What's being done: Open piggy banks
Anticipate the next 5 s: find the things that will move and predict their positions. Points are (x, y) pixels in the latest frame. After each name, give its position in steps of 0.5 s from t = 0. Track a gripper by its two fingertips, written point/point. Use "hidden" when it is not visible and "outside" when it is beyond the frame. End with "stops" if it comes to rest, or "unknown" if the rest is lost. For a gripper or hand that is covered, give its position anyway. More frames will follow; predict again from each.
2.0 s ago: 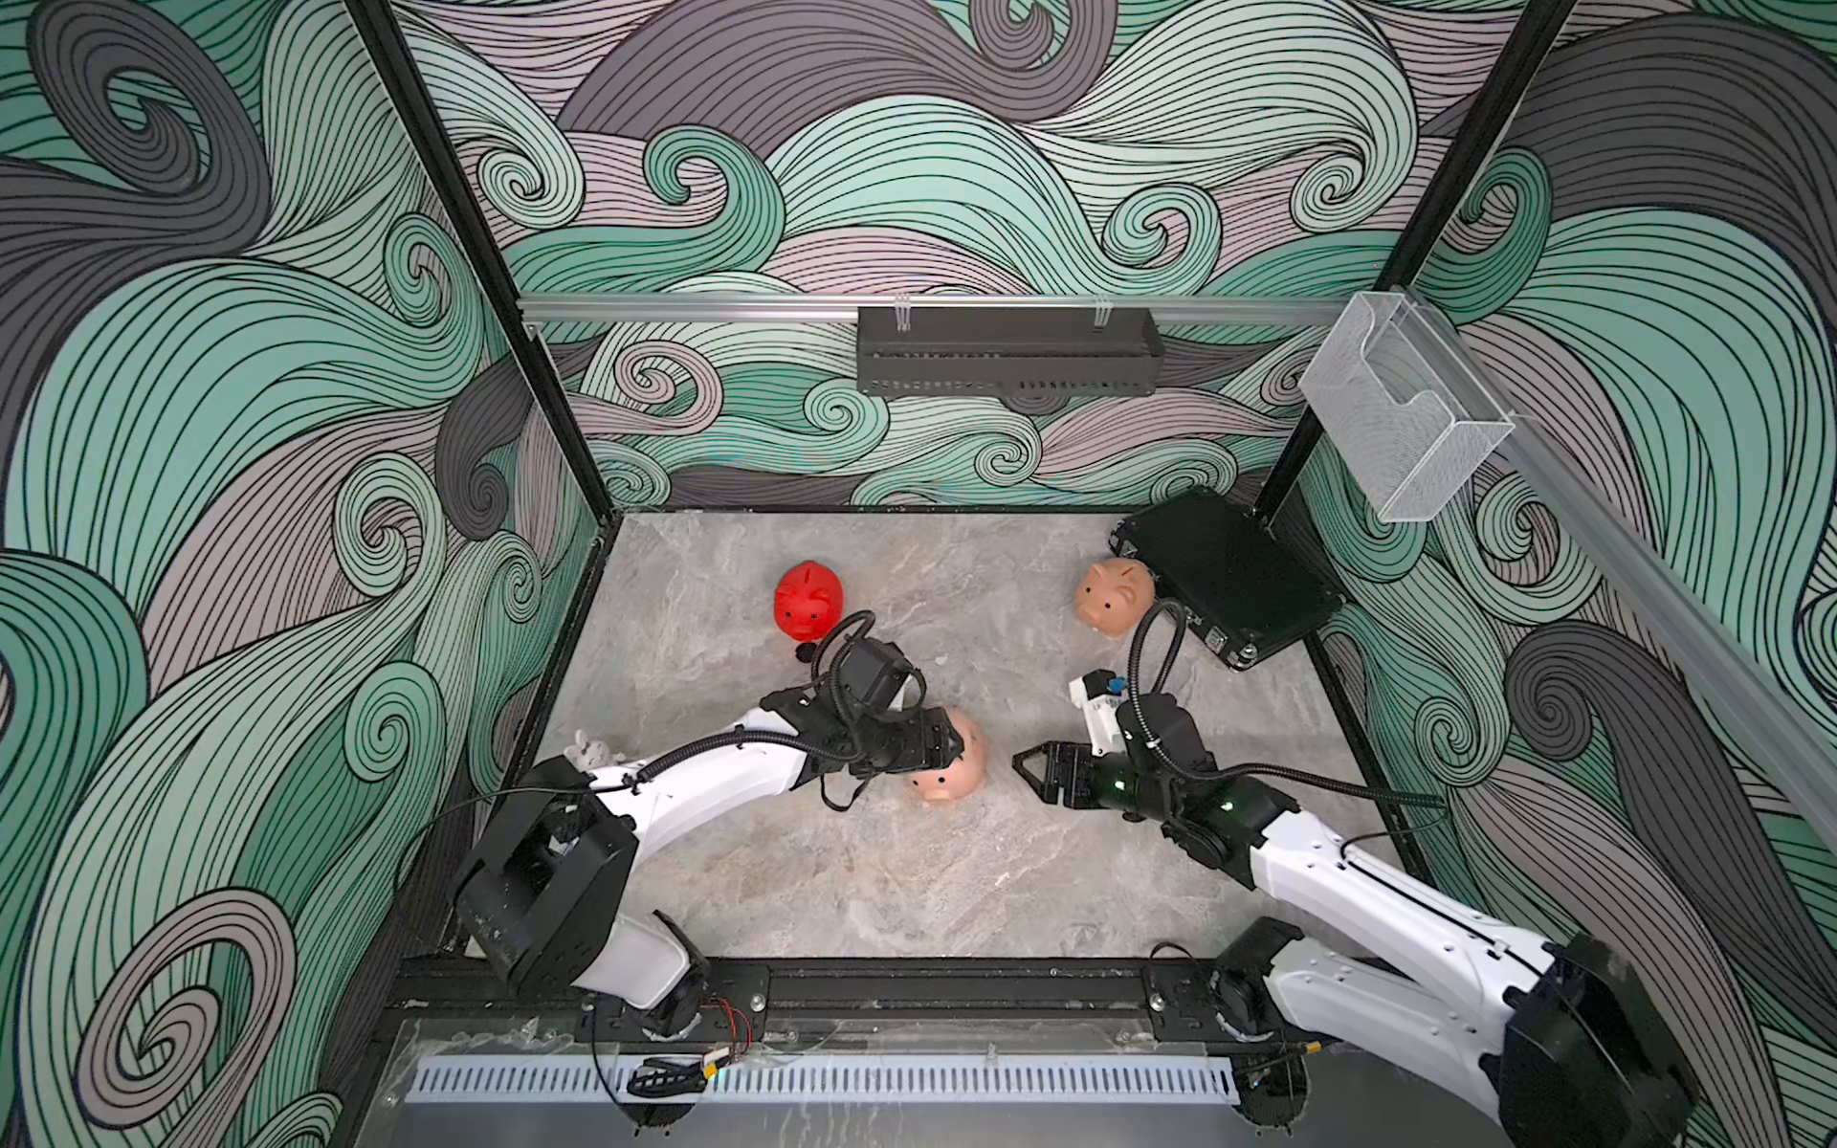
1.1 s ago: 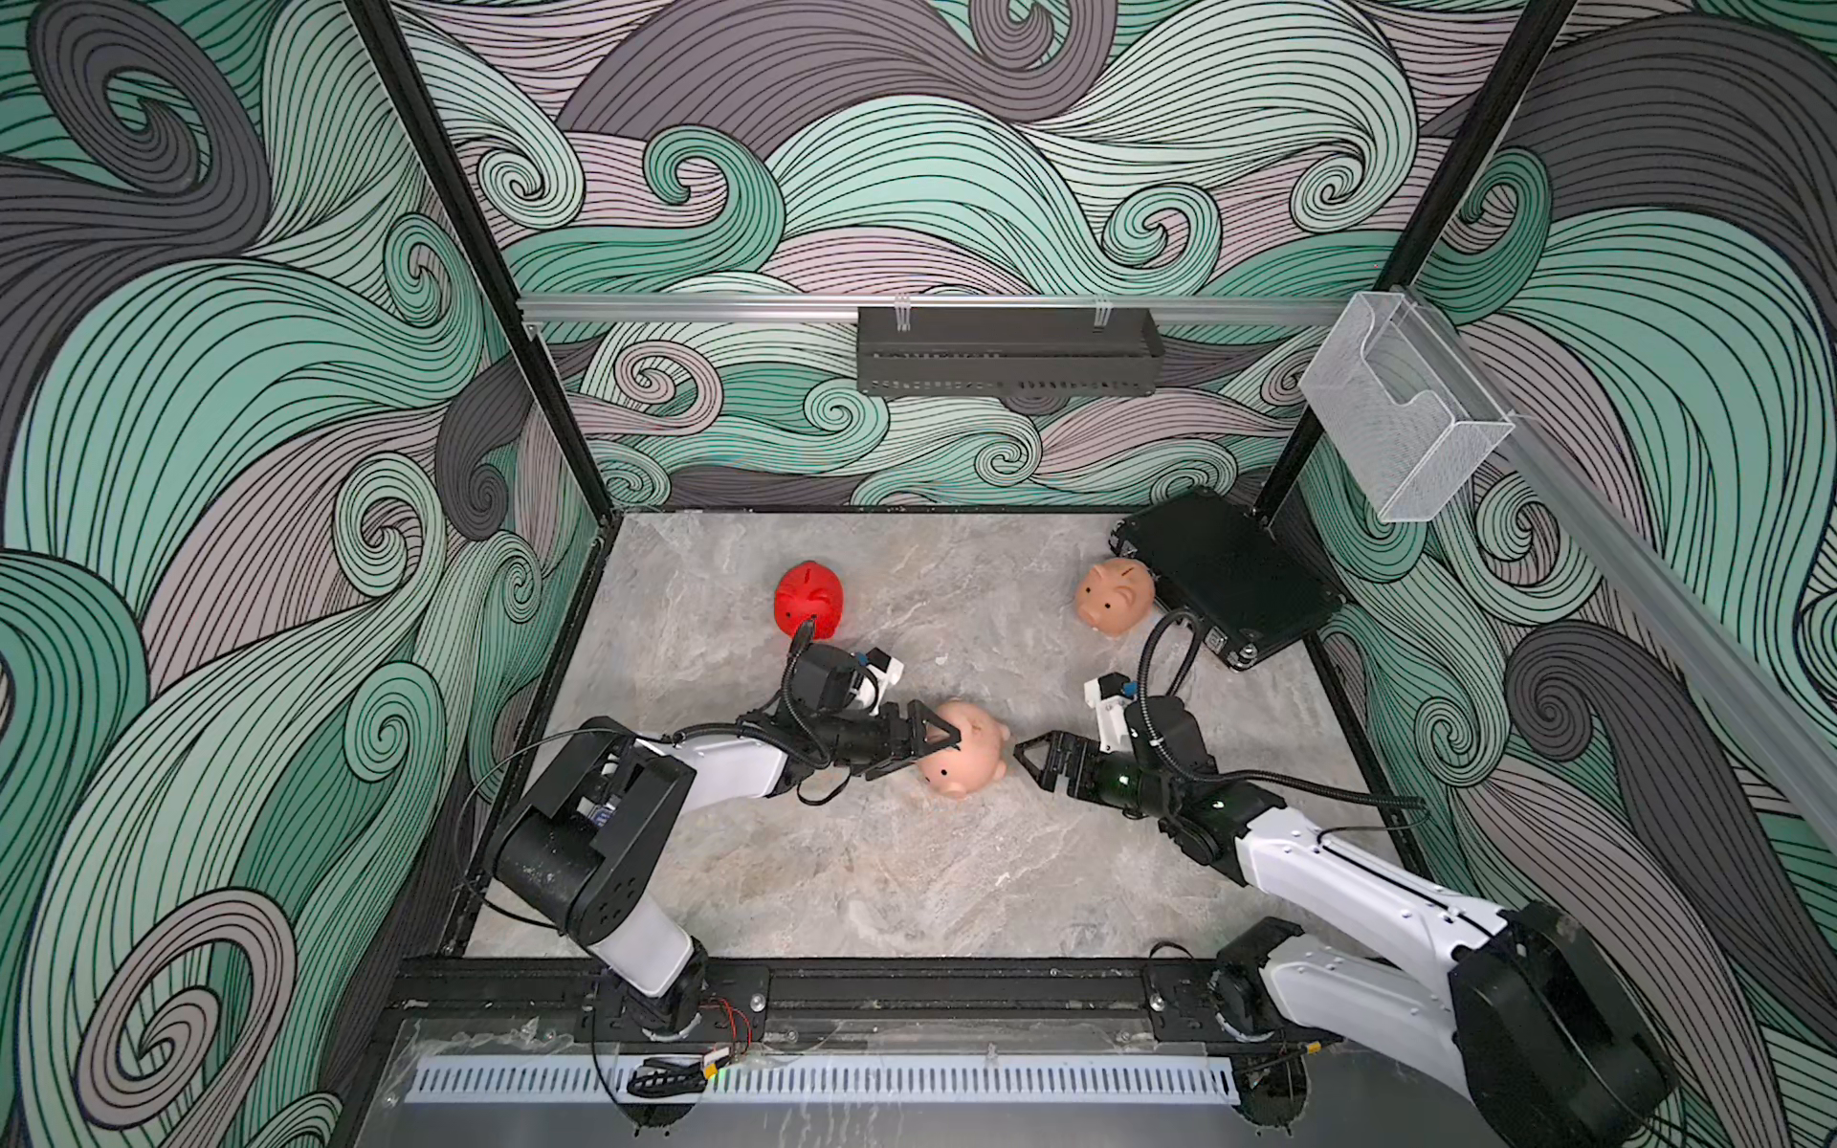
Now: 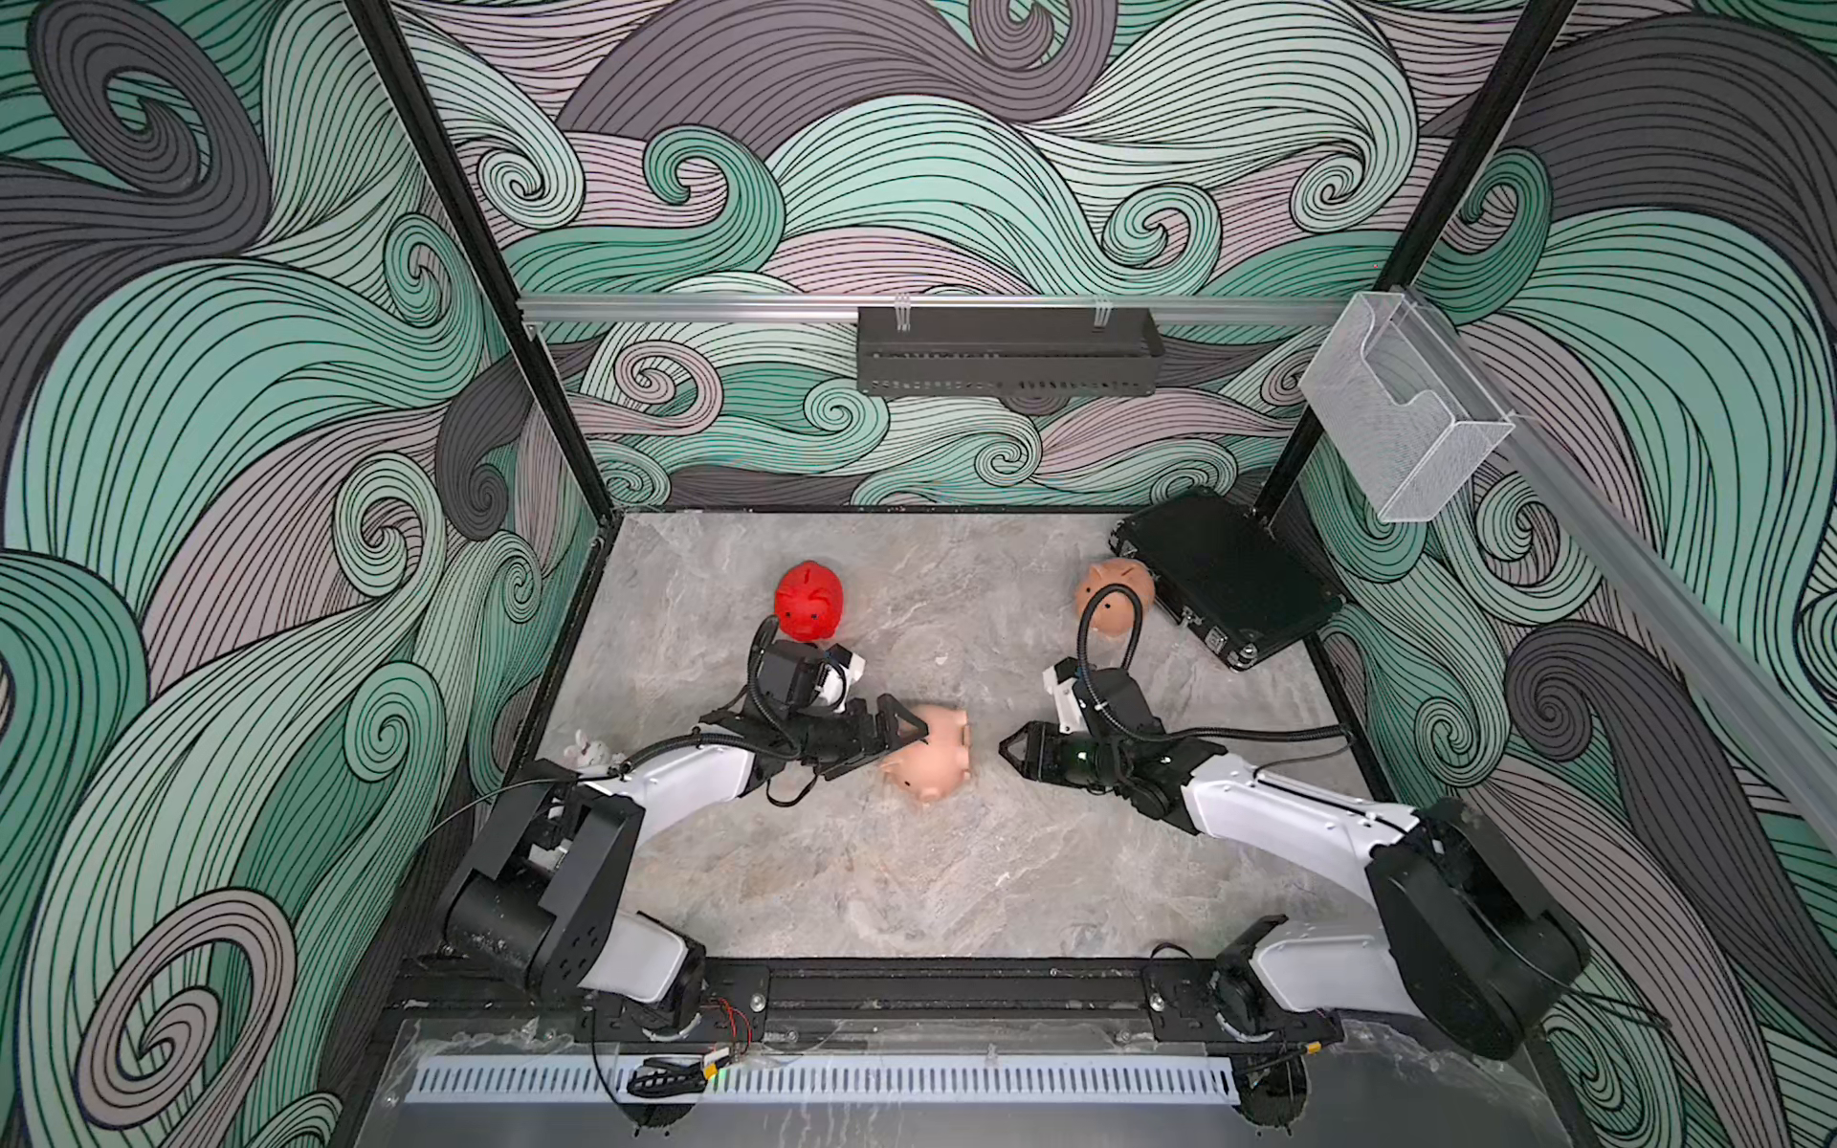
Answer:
pink piggy bank: (924, 752) (930, 752) (920, 753) (907, 759) (887, 770) stops
robot's left gripper: (878, 752)/(924, 730) (875, 742)/(922, 720) (877, 744)/(927, 722) (875, 751)/(925, 730) (860, 747)/(915, 729) (855, 732)/(910, 718) (845, 764)/(902, 749) (846, 762)/(902, 748) (857, 753)/(905, 737) (852, 757)/(899, 739) (841, 758)/(887, 737)
robot's right gripper: (1001, 748)/(1024, 753) (975, 749)/(993, 753) (958, 765)/(975, 769) (942, 768)/(958, 772) (923, 777)/(938, 781) (926, 781)/(941, 784) (921, 785)/(936, 788) (914, 781)/(927, 784) (938, 781)/(947, 782) stops

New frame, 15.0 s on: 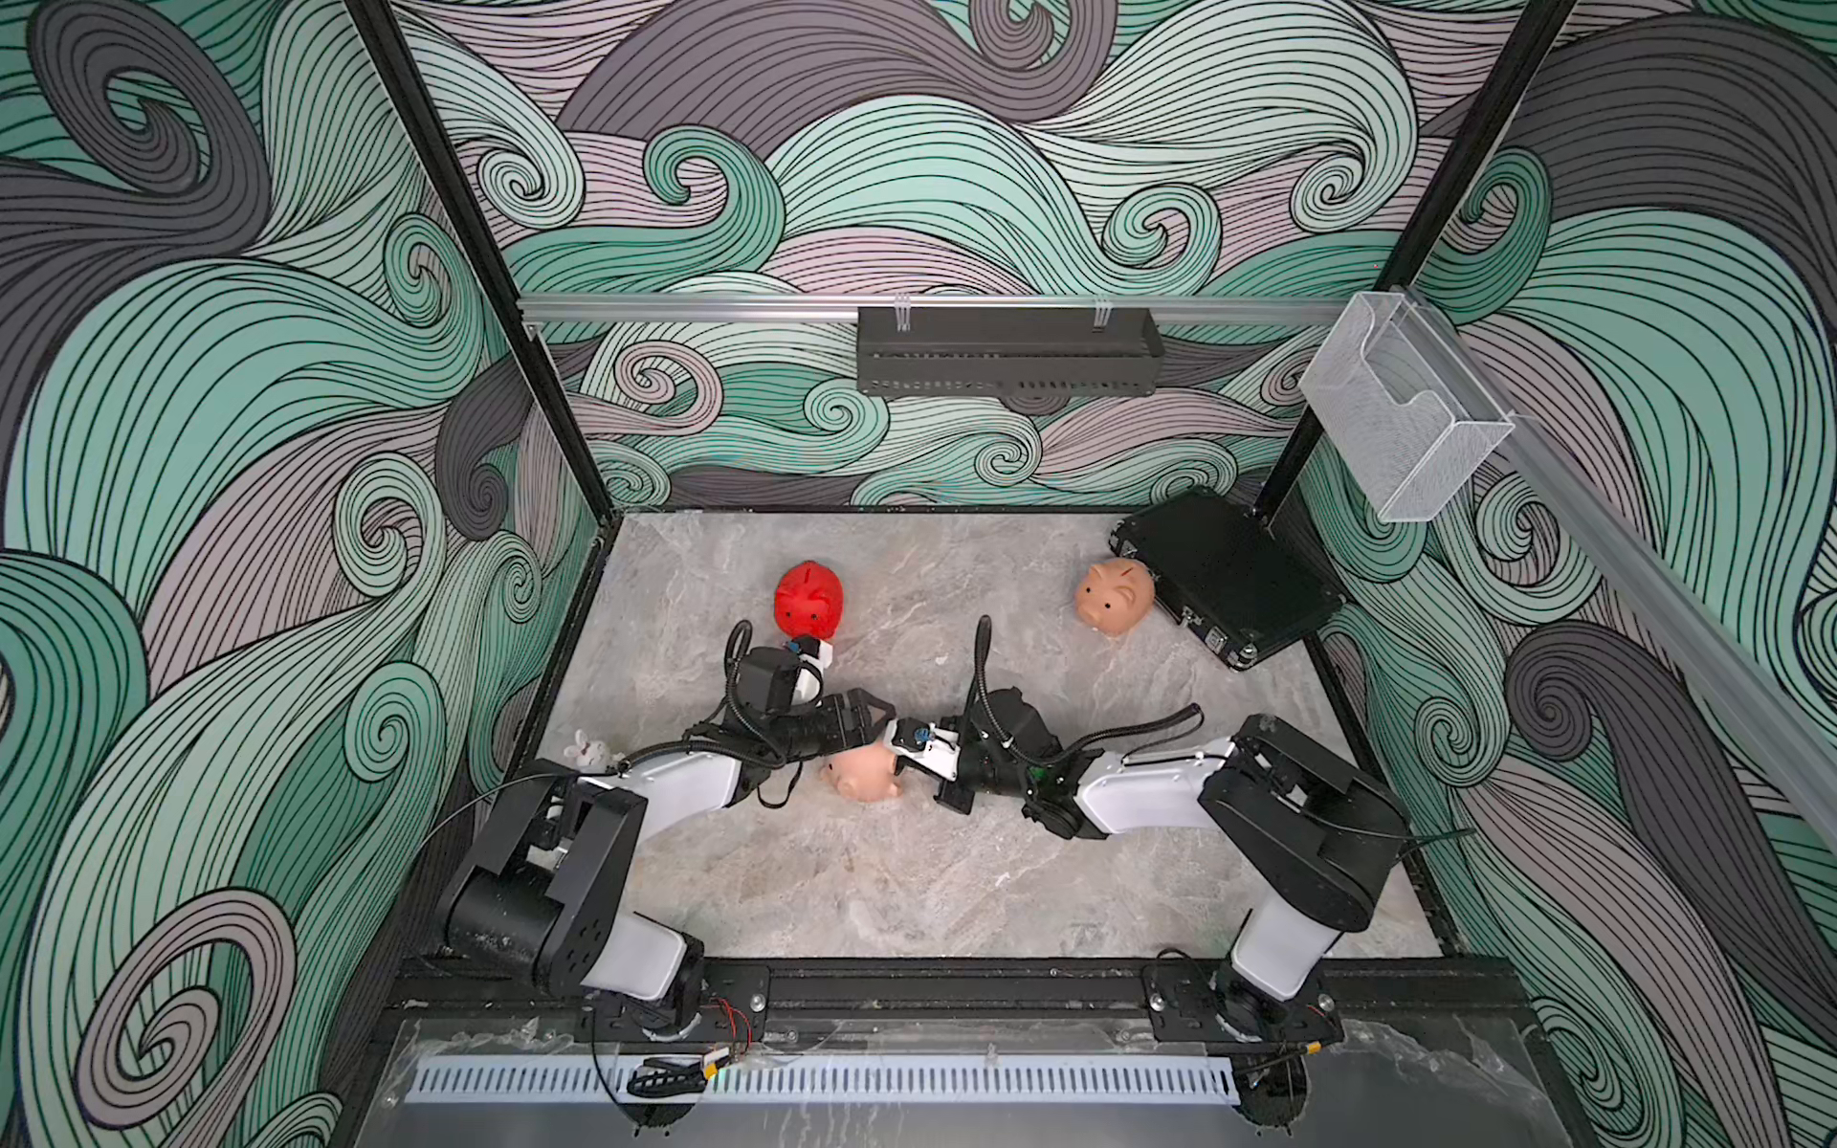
black round plug: (901, 761) (907, 766) (924, 766) (1005, 798) (1042, 814) stops
robot's right gripper: (898, 760)/(899, 758) (908, 766)/(909, 764) (925, 766)/(926, 764) (993, 743)/(995, 743) (1052, 798)/(1054, 798) (1038, 811)/(1040, 811) (1027, 812)/(1048, 808) (1031, 762)/(1085, 754) (976, 737)/(1024, 745) (907, 776)/(956, 780) (882, 780)/(932, 781)

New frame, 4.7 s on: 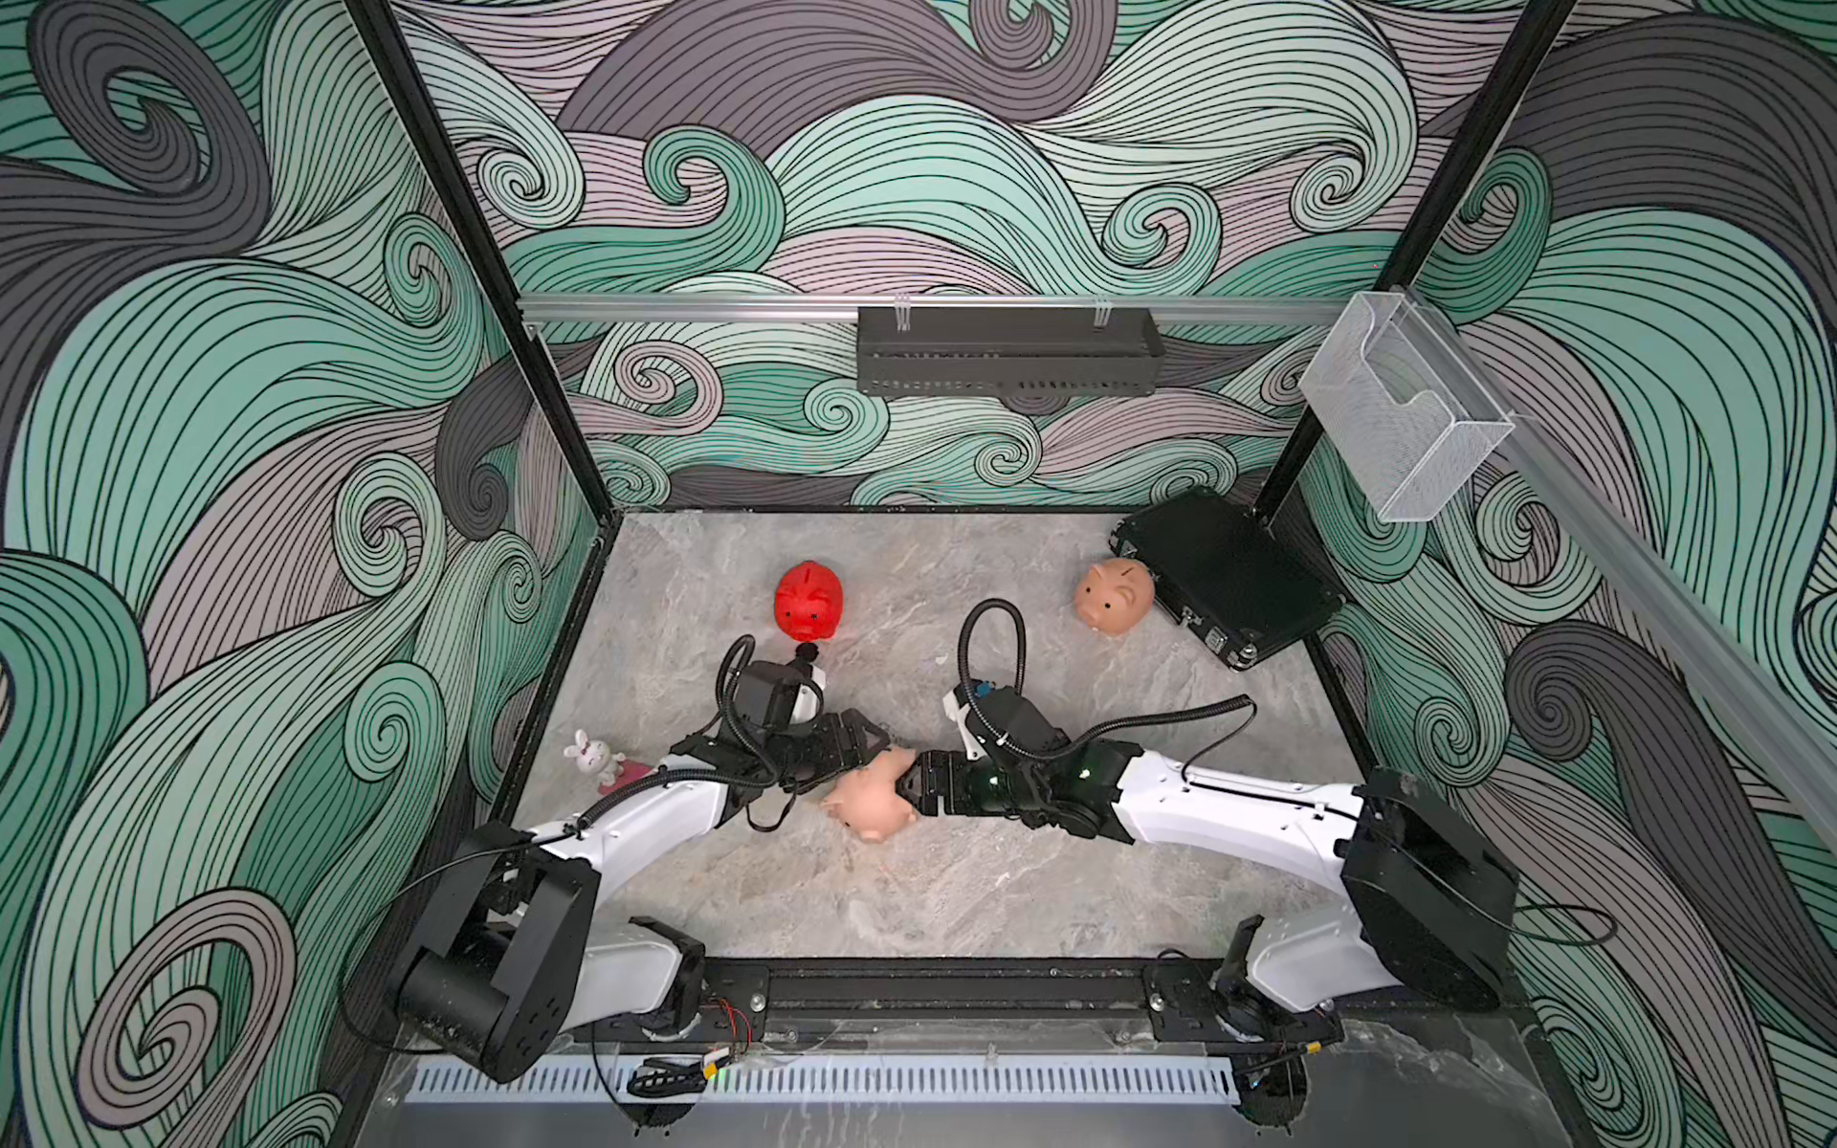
robot's left gripper: (845, 761)/(887, 741) (844, 764)/(885, 743) (845, 765)/(887, 744) (841, 765)/(884, 744) (821, 771)/(869, 745) (823, 801)/(868, 763) (833, 801)/(872, 759) stops

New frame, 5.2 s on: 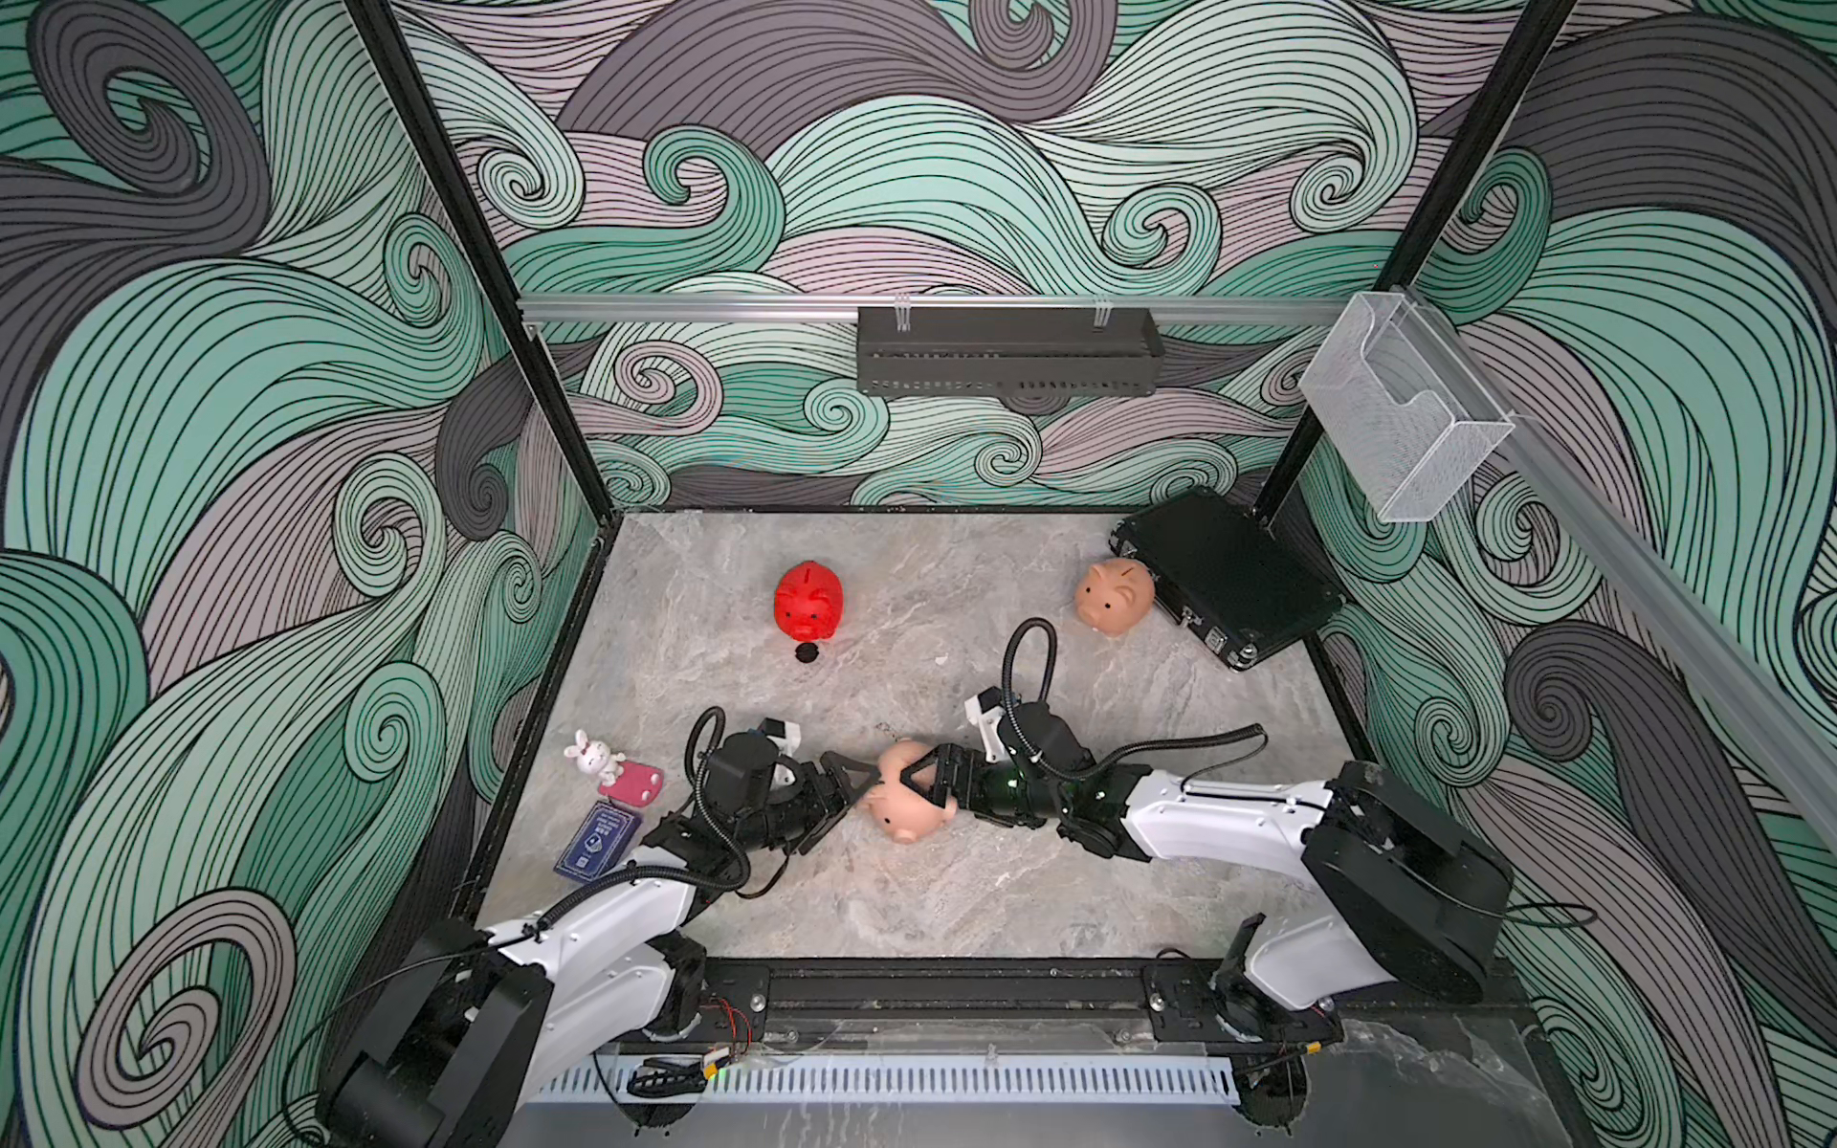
pink piggy bank: (910, 789) (910, 786) (910, 784) (910, 784) (912, 784) (913, 784) (913, 783) (913, 781) (907, 770) (912, 761) (916, 752)
robot's left gripper: (846, 808)/(878, 775) (848, 803)/(882, 769) (859, 804)/(896, 770) (862, 807)/(900, 780) (867, 814)/(903, 789) (866, 806)/(902, 781) (873, 803)/(901, 780) (873, 800)/(902, 778) (862, 787)/(898, 766) (867, 762)/(923, 755) (875, 739)/(936, 745)
robot's right gripper: (902, 778)/(949, 795) (904, 770)/(940, 791) (906, 764)/(935, 788) (906, 762)/(936, 786) (907, 761)/(936, 786) (907, 762)/(936, 786) (908, 759)/(937, 783) (915, 761)/(948, 785) (985, 757)/(1029, 771) (1025, 764)/(1078, 775) (1036, 765)/(1091, 776)

